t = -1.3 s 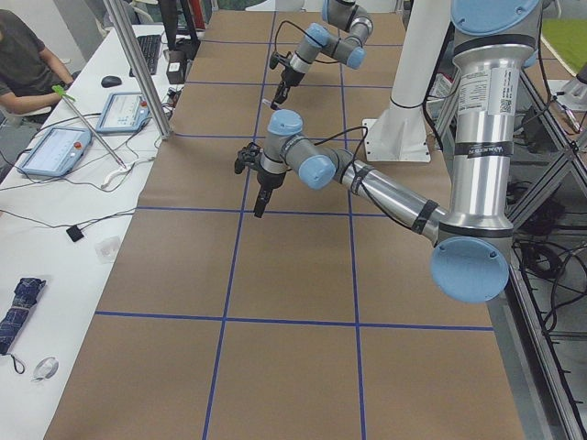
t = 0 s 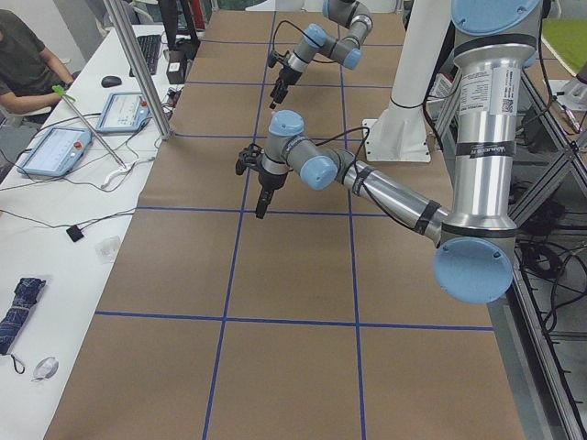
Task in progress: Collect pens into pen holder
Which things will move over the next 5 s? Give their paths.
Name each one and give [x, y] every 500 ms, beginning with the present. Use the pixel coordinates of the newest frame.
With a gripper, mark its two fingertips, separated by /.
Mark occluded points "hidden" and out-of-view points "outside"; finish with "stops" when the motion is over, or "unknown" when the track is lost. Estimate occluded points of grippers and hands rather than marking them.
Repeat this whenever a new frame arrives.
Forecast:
robot's left gripper: [259, 217]/[268, 197] [259, 234]/[270, 214] [262, 252]/[273, 228] [265, 273]/[278, 246] [270, 293]/[280, 263] [266, 301]/[273, 270] [263, 308]/[269, 277] [262, 315]/[268, 283] [266, 314]/[271, 282] [266, 311]/[269, 279] [263, 314]/[264, 281]
robot's right gripper: [272, 109]/[272, 99] [269, 82]/[269, 72] [272, 45]/[271, 35] [281, 22]/[279, 13] [286, 21]/[285, 13] stops

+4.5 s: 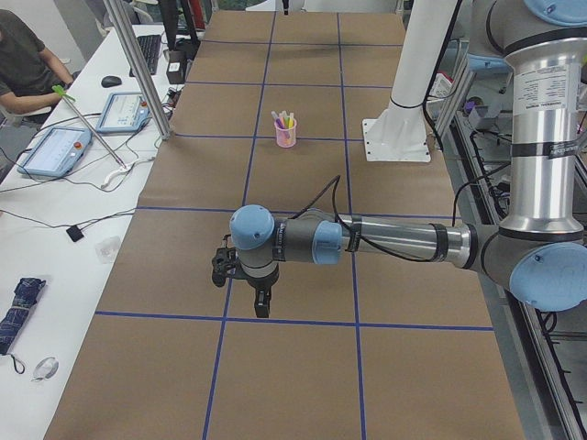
robot's left gripper: [266, 311]/[269, 279] [263, 314]/[264, 281] [262, 320]/[263, 287] [270, 333]/[272, 299] [271, 328]/[273, 294] [265, 322]/[268, 288] [265, 321]/[268, 288] [265, 322]/[269, 288] [264, 315]/[268, 282] [264, 309]/[269, 276] [271, 304]/[276, 272]

